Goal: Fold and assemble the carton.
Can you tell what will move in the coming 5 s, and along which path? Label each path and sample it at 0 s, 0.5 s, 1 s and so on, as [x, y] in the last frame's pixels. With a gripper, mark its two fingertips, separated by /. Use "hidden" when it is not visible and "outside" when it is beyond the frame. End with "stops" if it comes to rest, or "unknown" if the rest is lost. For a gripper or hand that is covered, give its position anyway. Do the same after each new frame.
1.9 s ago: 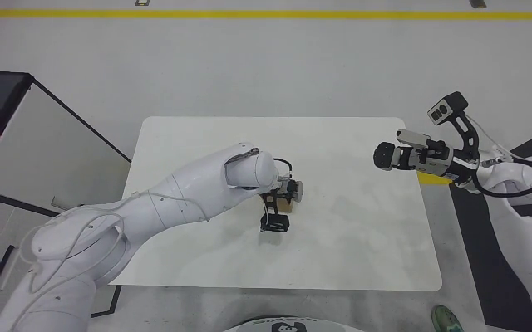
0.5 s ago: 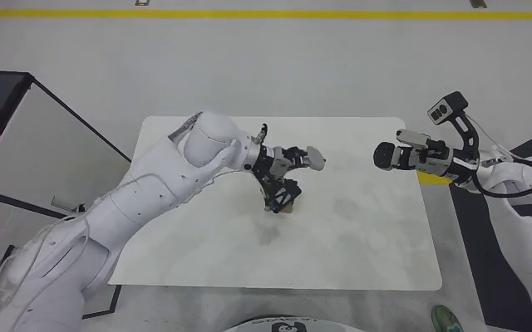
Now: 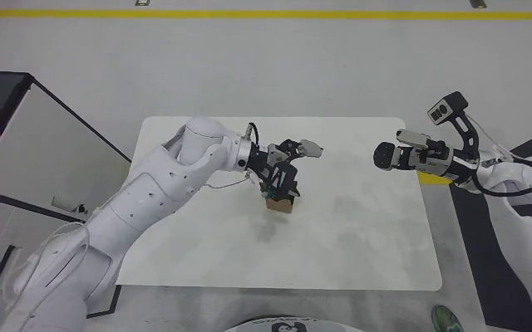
robot's left gripper: [322, 146]/[299, 197] [310, 133]/[302, 195] [281, 136]/[287, 196] [265, 143]/[275, 200] [245, 153]/[259, 205] [232, 165]/[248, 215] stops
robot's right gripper: [398, 134]/[374, 157] [398, 131]/[374, 155] [383, 154]/[373, 159] [371, 162]/[366, 161] [352, 190]/[356, 166] [319, 197]/[330, 166] [307, 194]/[319, 162] [296, 196]/[310, 160] [284, 188]/[291, 170] [281, 183]/[286, 171] [287, 171]/[287, 171]

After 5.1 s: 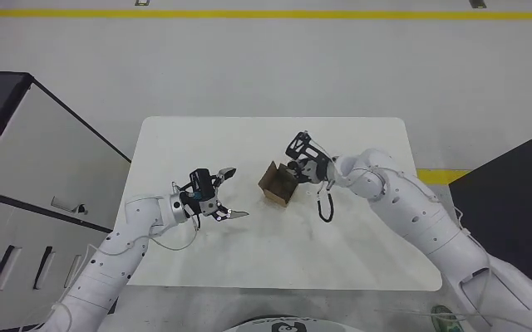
small brown cardboard box: [278, 183] [278, 180] [285, 174] [287, 174] [289, 173] [293, 173] stops
robot's left gripper: [233, 167]/[248, 216] [233, 167]/[248, 216] [233, 167]/[248, 216] [233, 167]/[248, 216] [233, 167]/[248, 216] [233, 167]/[248, 216] [233, 167]/[248, 216] [233, 167]/[248, 216] [243, 165]/[257, 205] [265, 186]/[266, 186] [280, 178]/[280, 178]
robot's right gripper: [288, 170]/[289, 170] [290, 168]/[290, 167] [300, 167]/[300, 167] [303, 172]/[303, 172] [308, 171]/[309, 171] [312, 173]/[312, 173] [302, 171]/[324, 179] [312, 165]/[338, 177] [329, 163]/[334, 175] [324, 175]/[324, 175] [319, 175]/[319, 175]

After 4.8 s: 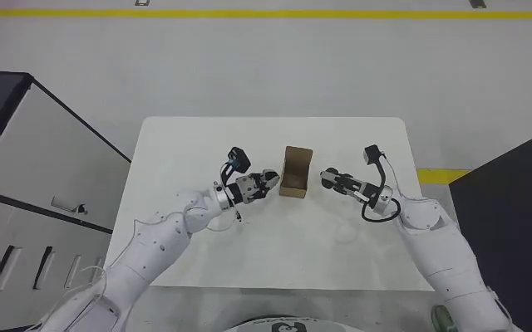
robot's left gripper: [280, 177]/[280, 178] [285, 170]/[285, 171] [290, 172]/[290, 172] [296, 178]/[296, 179] [299, 183]/[299, 183] stops
robot's right gripper: [319, 175]/[319, 175] [315, 175]/[315, 175] [309, 171]/[309, 171] [305, 168]/[305, 168] [302, 167]/[302, 167] [302, 174]/[302, 174] [302, 173]/[302, 173] [303, 176]/[303, 176] stops

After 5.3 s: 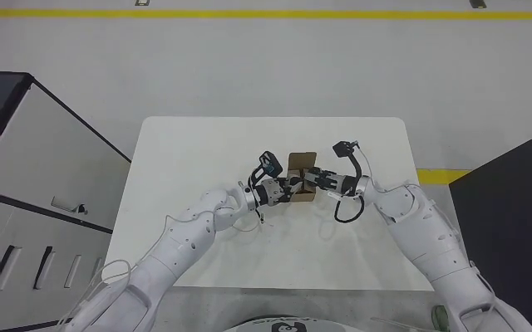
robot's left gripper: [303, 182]/[303, 183] [303, 183]/[303, 184] [303, 185]/[303, 185] [303, 184]/[304, 185] [304, 184]/[304, 185] [304, 182]/[304, 182] [302, 180]/[302, 180] [293, 170]/[312, 201] [281, 170]/[305, 207] [286, 179]/[303, 203] [297, 203]/[297, 203]
robot's right gripper: [304, 176]/[305, 176] [304, 178]/[304, 178] [304, 178]/[304, 178] [304, 178]/[304, 178] [304, 178]/[304, 178] [305, 176]/[305, 176] [315, 170]/[315, 170] [315, 171]/[318, 172] [335, 166]/[336, 171] [333, 157]/[333, 163] [330, 150]/[330, 151]

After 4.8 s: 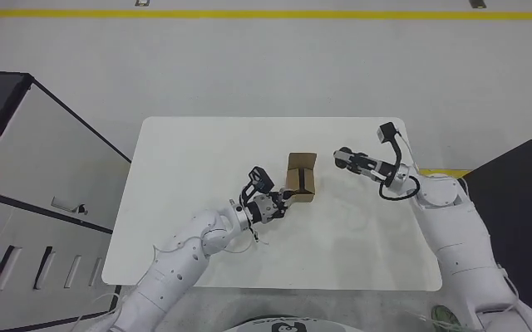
robot's left gripper: [296, 195]/[296, 196] [302, 208]/[302, 208] [299, 199]/[300, 199] [291, 189]/[292, 190] [287, 183]/[288, 183] [286, 185]/[287, 185] [288, 186]/[288, 186] [287, 186]/[288, 186] [290, 187]/[290, 188] [293, 189]/[293, 190] [293, 190]/[294, 191]
robot's right gripper: [333, 155]/[333, 155] [323, 145]/[323, 145] [310, 147]/[310, 147] [311, 155]/[311, 155] [311, 161]/[311, 161] [311, 159]/[313, 160] [307, 166]/[309, 166] [306, 168]/[313, 165] [317, 164]/[323, 164] [316, 170]/[323, 168] [313, 176]/[316, 174]

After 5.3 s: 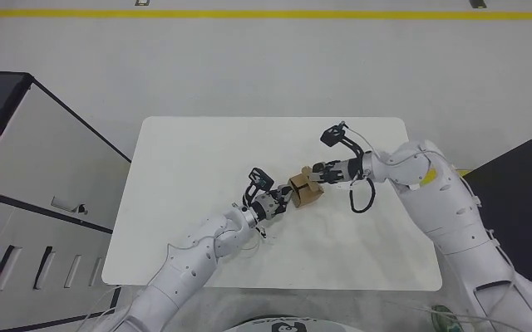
robot's right gripper: [309, 177]/[313, 175] [304, 181]/[311, 174] [303, 182]/[309, 175] [303, 184]/[307, 178] [301, 188]/[309, 177] [304, 192]/[311, 180] [307, 189]/[311, 184] [304, 194]/[314, 177] [301, 202]/[321, 168] stops

